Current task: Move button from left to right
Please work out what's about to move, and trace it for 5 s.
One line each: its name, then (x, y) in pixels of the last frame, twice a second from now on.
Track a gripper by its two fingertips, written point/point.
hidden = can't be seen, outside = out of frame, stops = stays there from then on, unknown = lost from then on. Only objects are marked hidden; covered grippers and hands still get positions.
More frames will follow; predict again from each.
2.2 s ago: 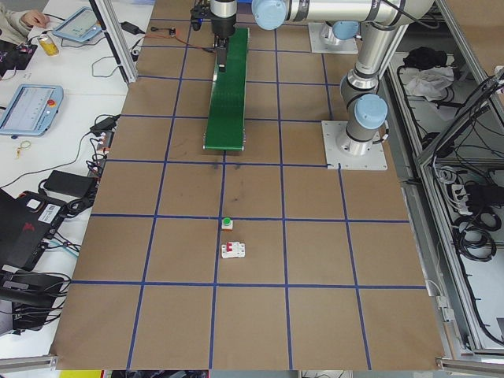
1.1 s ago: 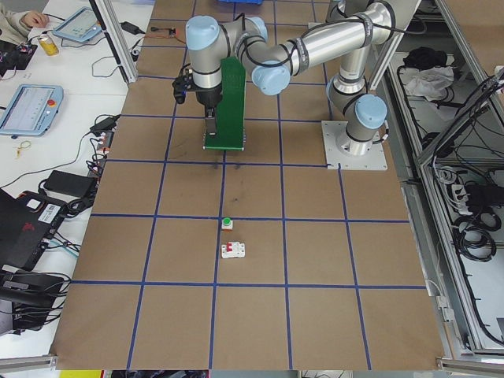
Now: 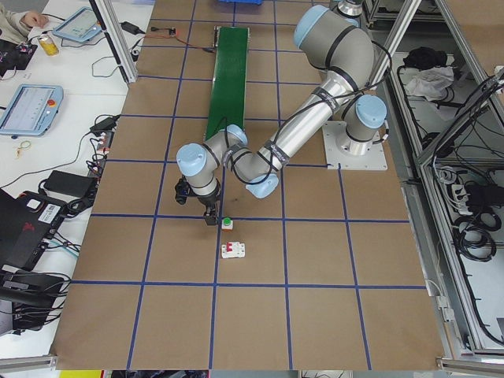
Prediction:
green push button with white base: (227, 224) (227, 224) (227, 224) (227, 223) (225, 221) (223, 219) (221, 209) (213, 163) (210, 137) (213, 135) (215, 133)
robot gripper: (211, 225)/(212, 214) (216, 229)/(217, 217) (221, 232)/(222, 220) (226, 235)/(227, 223) (225, 231)/(225, 221) (223, 227)/(223, 218) (221, 216)/(221, 209) (213, 167)/(213, 161) (210, 140)/(210, 134) (213, 138)/(213, 132) (215, 136)/(215, 130)

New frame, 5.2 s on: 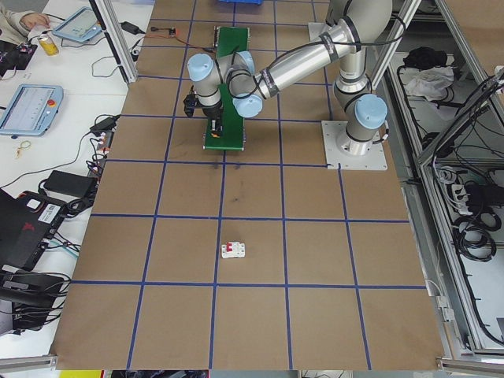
green push button with white base: (216, 132) (217, 131) (219, 125) (220, 115) (221, 104) (222, 95) (223, 85) (224, 76) (225, 68) (226, 59) hidden
robot gripper: (216, 135)/(216, 129) (218, 135)/(218, 128) (222, 127)/(222, 119) (228, 112)/(228, 104) (234, 97)/(234, 89) (239, 92)/(238, 83) (240, 90)/(239, 81) stops

